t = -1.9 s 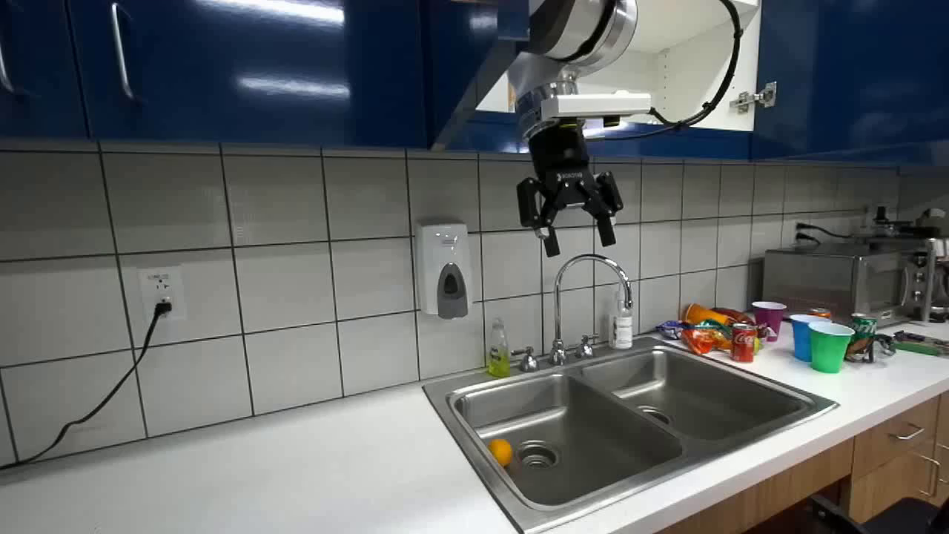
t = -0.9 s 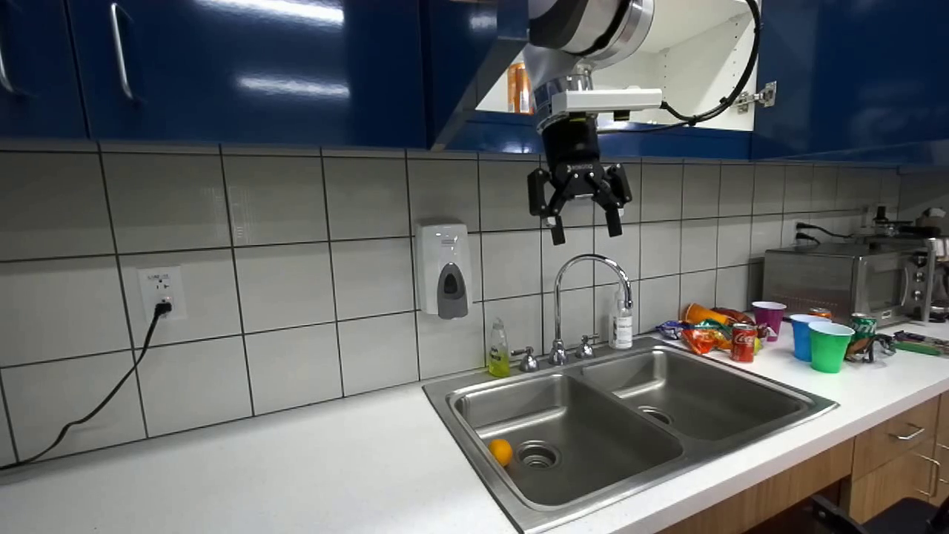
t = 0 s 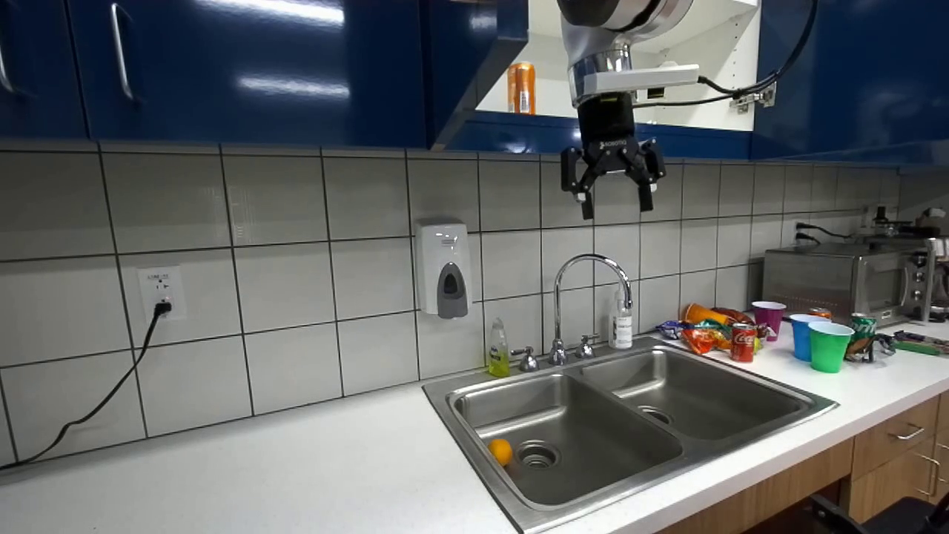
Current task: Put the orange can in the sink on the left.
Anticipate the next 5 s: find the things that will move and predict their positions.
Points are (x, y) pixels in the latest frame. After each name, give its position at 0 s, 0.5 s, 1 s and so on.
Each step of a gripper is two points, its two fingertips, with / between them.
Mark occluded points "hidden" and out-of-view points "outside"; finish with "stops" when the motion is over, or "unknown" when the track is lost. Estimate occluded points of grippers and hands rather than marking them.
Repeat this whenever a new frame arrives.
gripper: (644, 211)/(592, 219) (637, 173)/(586, 182) (625, 137)/(576, 145) (618, 97)/(568, 105) (616, 76)/(566, 83) (599, 73)/(553, 79) (577, 79)/(533, 85) (560, 84)/(518, 88) (552, 85)/(511, 90) (548, 89)/(508, 93) (544, 92)/(504, 96)

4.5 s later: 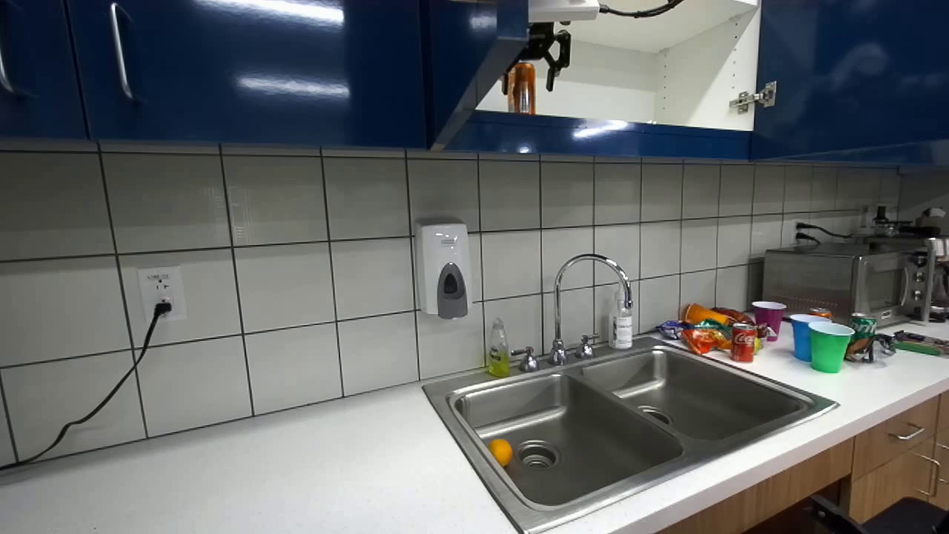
orange can: (522, 89) (522, 89) (522, 89) (522, 89) (520, 90) (519, 90) (518, 86) (517, 78) (517, 69) (523, 64) (534, 62)
gripper: (548, 89)/(508, 93) (544, 92)/(504, 95) (542, 93)/(503, 96) (540, 94)/(501, 98) (532, 100)/(507, 102) (532, 100)/(506, 102) (531, 95)/(505, 97) (532, 83)/(505, 85) (531, 76)/(505, 78) (537, 69)/(509, 71) (548, 69)/(519, 71)

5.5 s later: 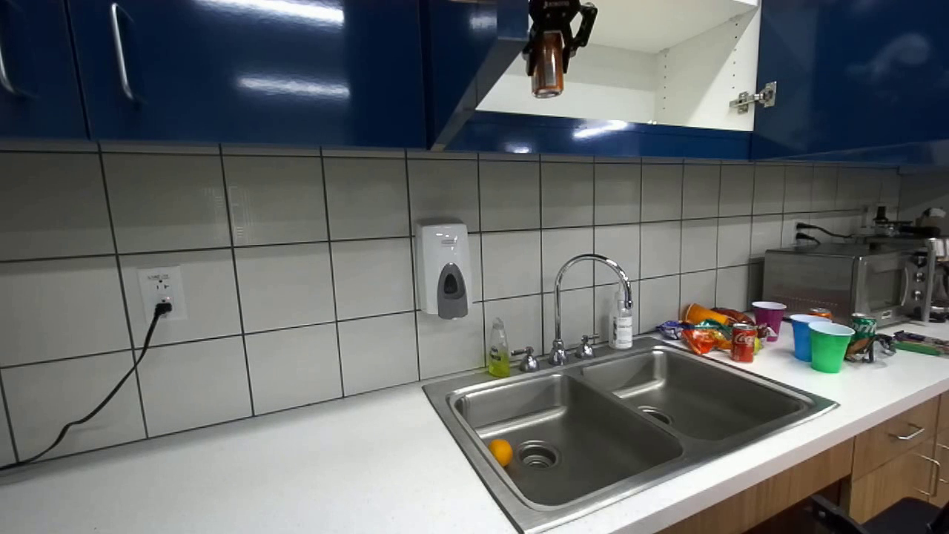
orange can: (547, 64) (558, 78) (568, 92) (576, 114) (581, 148) (581, 177) (577, 200) (573, 232) (568, 266) (564, 300) (560, 335)
gripper: (562, 71)/(532, 74) (573, 84)/(542, 88) (584, 99)/(551, 102) (592, 120)/(559, 124) (596, 155)/(563, 160) (595, 184)/(562, 189) (591, 206)/(559, 212) (588, 237)/(557, 243) (581, 270)/(551, 275) (573, 304)/(545, 311) (570, 336)/(544, 345)

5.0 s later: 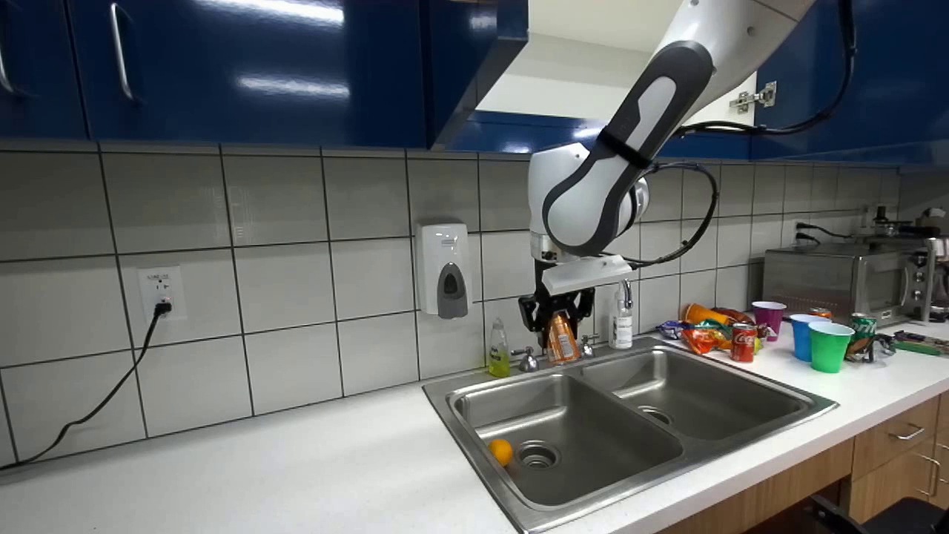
orange can: (560, 335) (556, 358) (555, 380) (557, 398) (557, 408) (556, 418) (556, 420) (556, 420) (557, 432) (555, 447) (553, 462)
gripper: (570, 336)/(544, 345) (565, 358)/(540, 367) (564, 379)/(539, 388) (567, 397)/(543, 407) (566, 413)/(542, 423) (566, 418)/(542, 427) (566, 418)/(542, 427) (566, 418)/(542, 427) (567, 429)/(543, 439) (564, 440)/(541, 451) (565, 454)/(543, 465)

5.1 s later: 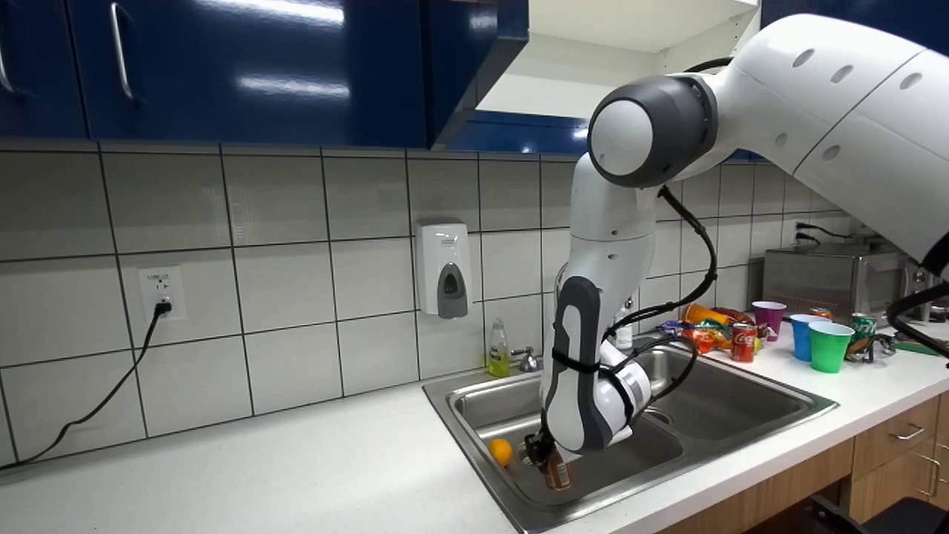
gripper: (565, 457)/(543, 469) (560, 466)/(538, 478) (550, 461)/(528, 472) (550, 465)/(528, 476) (559, 465)/(528, 482) (561, 468)/(529, 485) (556, 468)/(524, 486) (551, 462)/(518, 479) (555, 460)/(522, 478) (563, 459)/(528, 475) (574, 460)/(538, 476)

